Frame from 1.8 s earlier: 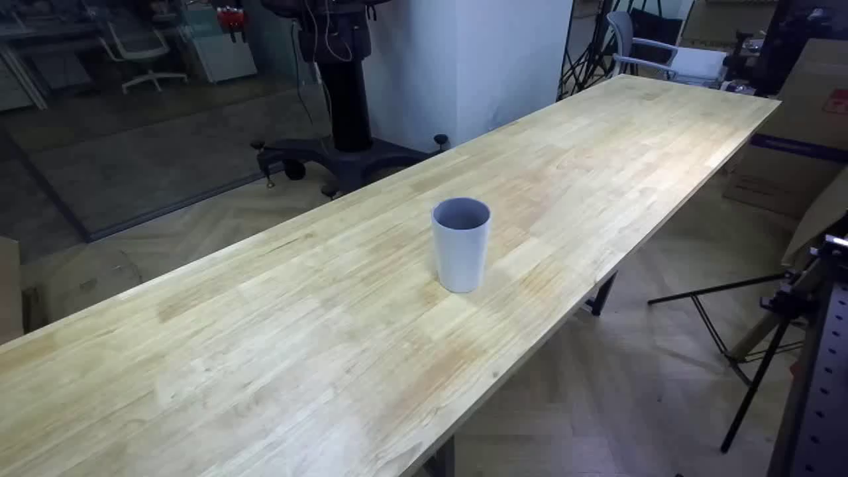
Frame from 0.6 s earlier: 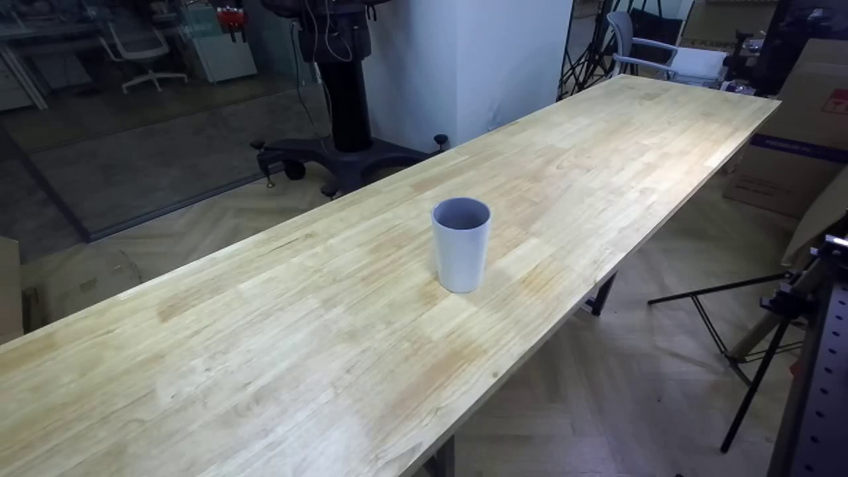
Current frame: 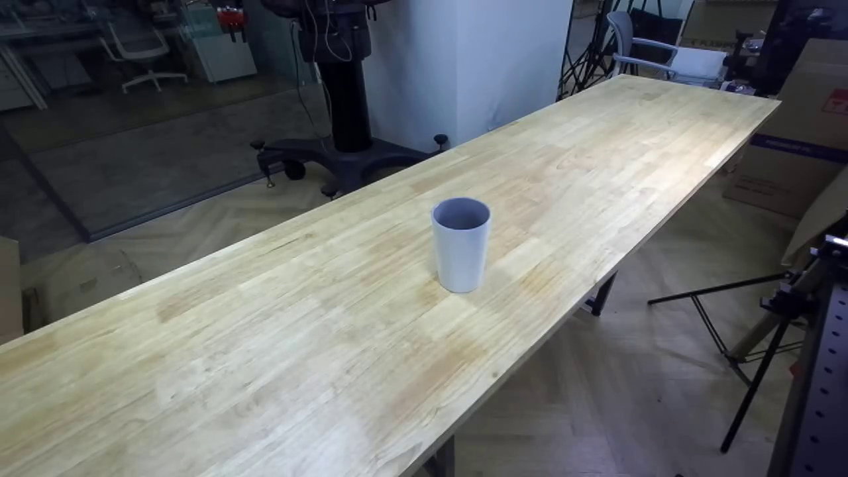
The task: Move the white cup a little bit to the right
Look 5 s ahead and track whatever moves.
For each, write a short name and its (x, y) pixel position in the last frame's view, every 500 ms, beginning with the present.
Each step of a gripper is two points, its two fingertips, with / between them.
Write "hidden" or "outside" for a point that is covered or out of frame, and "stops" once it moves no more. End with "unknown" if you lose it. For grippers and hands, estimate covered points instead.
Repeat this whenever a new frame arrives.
gripper: outside (597, 53)/(566, 76) (576, 73)/(548, 98) (520, 86)/(502, 119) (480, 113)/(464, 146) (478, 142)/(474, 171) (485, 144)/(487, 172) (471, 155)/(478, 183) (456, 175)/(466, 203) (448, 193)/(456, 215) (442, 212)/(446, 219)

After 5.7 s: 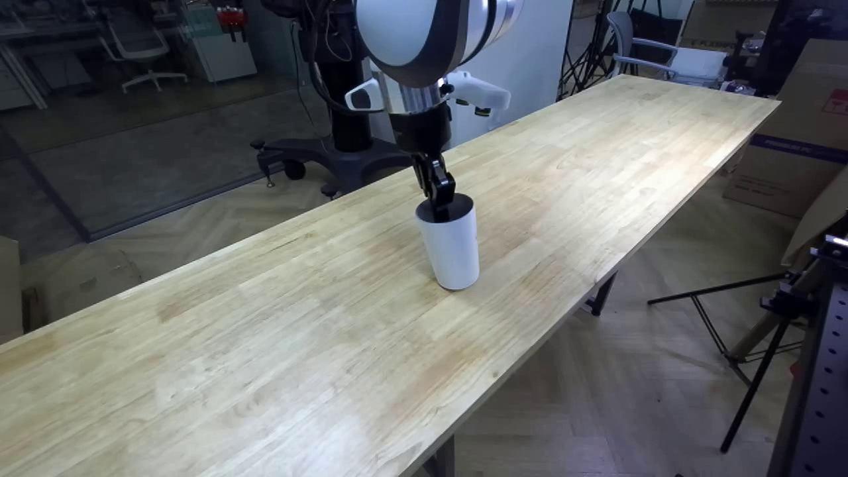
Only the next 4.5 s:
white cup: (449, 241) (451, 244) (460, 246) (501, 241) (508, 229) (515, 231) (512, 234) (503, 233) stops
gripper: (439, 218)/(441, 221) (436, 218)/(437, 221) (463, 221)/(462, 224) (515, 219)/(512, 222) (525, 204)/(521, 206) (535, 212)/(531, 213) (532, 216)/(527, 217) (521, 215)/(517, 216) (516, 213)/(511, 214) (517, 210)/(493, 219)

